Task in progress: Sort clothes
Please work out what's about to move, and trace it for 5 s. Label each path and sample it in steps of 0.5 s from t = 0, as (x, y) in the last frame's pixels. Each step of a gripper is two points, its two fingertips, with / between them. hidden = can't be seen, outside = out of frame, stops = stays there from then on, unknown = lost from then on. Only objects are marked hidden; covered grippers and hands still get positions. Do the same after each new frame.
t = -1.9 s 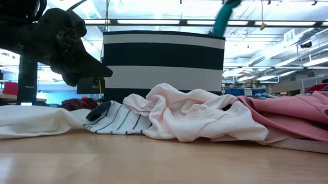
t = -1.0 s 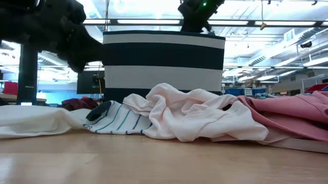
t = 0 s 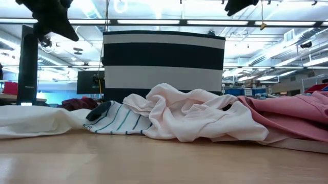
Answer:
maroon garment: (79, 107) (79, 107) (79, 107) (79, 107) (80, 104) (87, 87) (112, 54) (140, 18) hidden hidden hidden
robot's left gripper: (79, 41)/(79, 41) (82, 47)/(84, 45) (86, 66)/(90, 66) (82, 103)/(88, 102) (93, 94)/(94, 94) (109, 41)/(109, 41) outside outside outside (170, 44)/(170, 44) (162, 74)/(164, 73)
robot's right gripper: (227, 9)/(229, 14) (237, 42)/(240, 47) (236, 52)/(238, 58) (239, 46)/(241, 53) (236, 41)/(237, 48) (238, 43)/(239, 50) (237, 46)/(238, 52) (237, 46)/(238, 53) (237, 47)/(238, 53) stops

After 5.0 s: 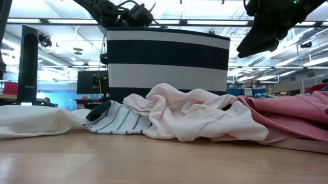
pink sock: hidden hidden hidden hidden hidden hidden hidden (106, 92) (131, 50) (143, 24) hidden
robot's left gripper: (162, 74)/(164, 73) (165, 56)/(168, 54) (137, 22)/(140, 19) (100, 38)/(103, 34) (93, 89)/(97, 86) (93, 108)/(97, 107) (95, 119)/(95, 119) (109, 81)/(109, 81) (134, 10)/(134, 10) outside (145, 15)/(146, 15)

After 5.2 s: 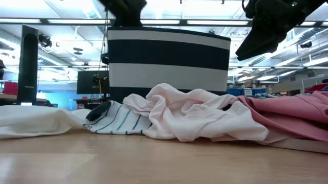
pink sock: hidden hidden hidden hidden hidden hidden hidden (105, 95) (101, 67) (109, 26) (151, 29)
robot's left gripper: (145, 36)/(146, 35) (142, 50)/(146, 48) (123, 20)/(127, 17) (93, 43)/(98, 39) (92, 92)/(99, 89) (99, 114)/(106, 112) (101, 119)/(101, 119) (103, 80)/(103, 80) (117, 19)/(117, 19) outside outside

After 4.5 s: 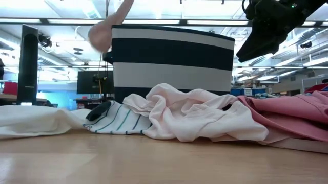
pink sock: (109, 26) (151, 29) (184, 32) hidden hidden hidden hidden hidden hidden hidden hidden
robot's left gripper: outside outside (184, 38)/(185, 37) (183, 73)/(186, 72) (175, 53)/(178, 51) (169, 9)/(171, 4) (125, 9)/(124, 2) (107, 33)/(104, 28) (106, 45)/(103, 41) (104, 51)/(101, 47) (103, 53)/(101, 49)
robot's right gripper: (238, 54)/(240, 59) (239, 55)/(241, 59) (240, 55)/(241, 60) (240, 56)/(242, 61) (240, 56)/(242, 61) (241, 57)/(242, 61) (236, 46)/(236, 54) (219, 67)/(219, 73) (211, 96)/(211, 100) (205, 71)/(205, 71) (203, 69)/(202, 73)

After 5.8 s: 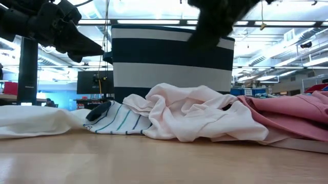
pale pink garment: (195, 113) (195, 113) (195, 113) (188, 95) (170, 50) (152, 4) (178, 18) hidden hidden hidden hidden
robot's right gripper: (183, 49)/(183, 49) (192, 45)/(191, 50) (203, 80)/(199, 83) (196, 92)/(195, 92) (174, 24)/(174, 24) outside outside (176, 49)/(176, 49) (167, 70)/(173, 74) (184, 10)/(188, 18) (221, 7)/(222, 16)

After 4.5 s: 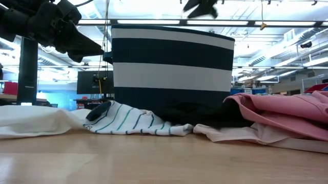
rose pink garment: (288, 113) (288, 113) (288, 113) (287, 108) (246, 75) hidden hidden hidden hidden hidden hidden
robot's right gripper: (184, 10)/(188, 18) (221, 7)/(222, 16) (275, 88)/(274, 90) (278, 121)/(278, 121) (237, 23)/(237, 23) outside outside (157, 64)/(158, 64) (149, 90)/(156, 92) (168, 24)/(173, 30) outside/(201, 3)

